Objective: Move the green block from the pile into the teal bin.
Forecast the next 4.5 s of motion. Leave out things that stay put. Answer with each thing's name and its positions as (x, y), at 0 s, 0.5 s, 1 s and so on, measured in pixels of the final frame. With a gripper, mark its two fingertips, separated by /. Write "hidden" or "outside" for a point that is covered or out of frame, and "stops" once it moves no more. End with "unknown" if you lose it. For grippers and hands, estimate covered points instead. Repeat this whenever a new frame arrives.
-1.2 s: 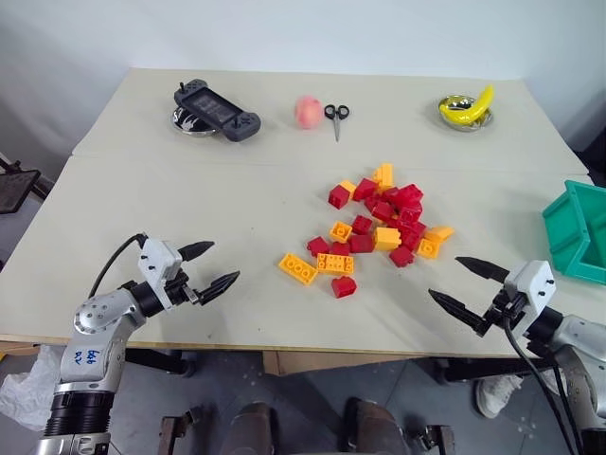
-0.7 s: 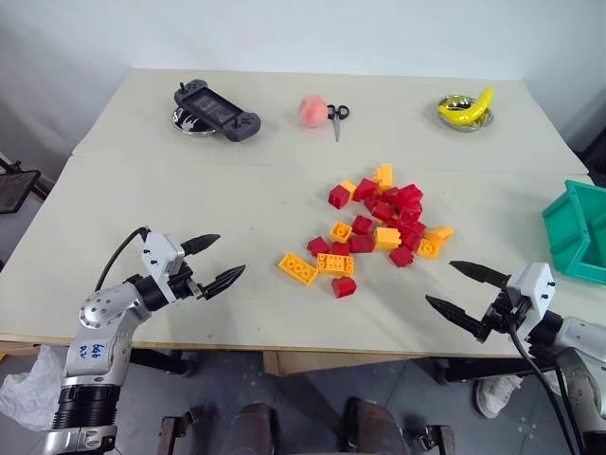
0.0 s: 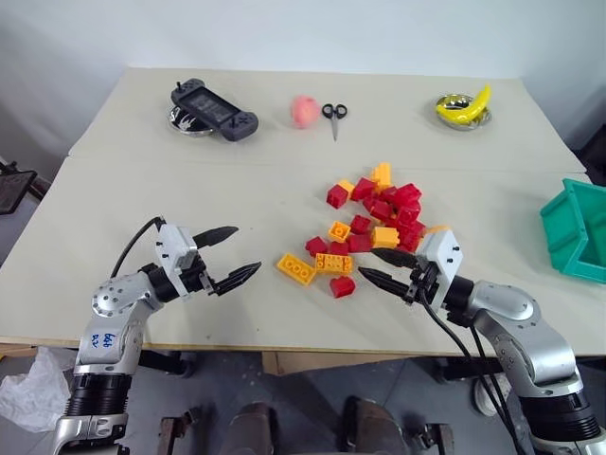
green block: hidden hidden (416, 196) hidden (433, 195) (430, 194) (427, 192) (426, 191) hidden hidden
large red block: (405, 195) (406, 191) (426, 175) (423, 171) (428, 173) (425, 172) (422, 171) (419, 170) (431, 173) (435, 174)
small red block: (408, 211) (404, 209) hidden (451, 202) (453, 203) (450, 202) hidden hidden hidden (458, 204)
yellow square block: (384, 237) (380, 236) (378, 236) (371, 242) (369, 257) (367, 256) (364, 256) (363, 256) (371, 257) (374, 258)
left gripper: (239, 228)/(262, 263) (261, 228)/(283, 264) (292, 221)/(314, 258) (283, 222)/(305, 258) (264, 226)/(285, 260) (260, 223)/(281, 258) (261, 221)/(283, 256) (263, 223)/(285, 257) (300, 218)/(320, 256) (340, 213)/(356, 257)
right gripper: (370, 250)/(357, 268) (358, 227)/(356, 232) (407, 200)/(403, 213) (379, 211)/(377, 227) (440, 237)/(427, 244) (483, 211)/(451, 225) (462, 188)/(431, 203) (435, 182)/(417, 193) outside outside

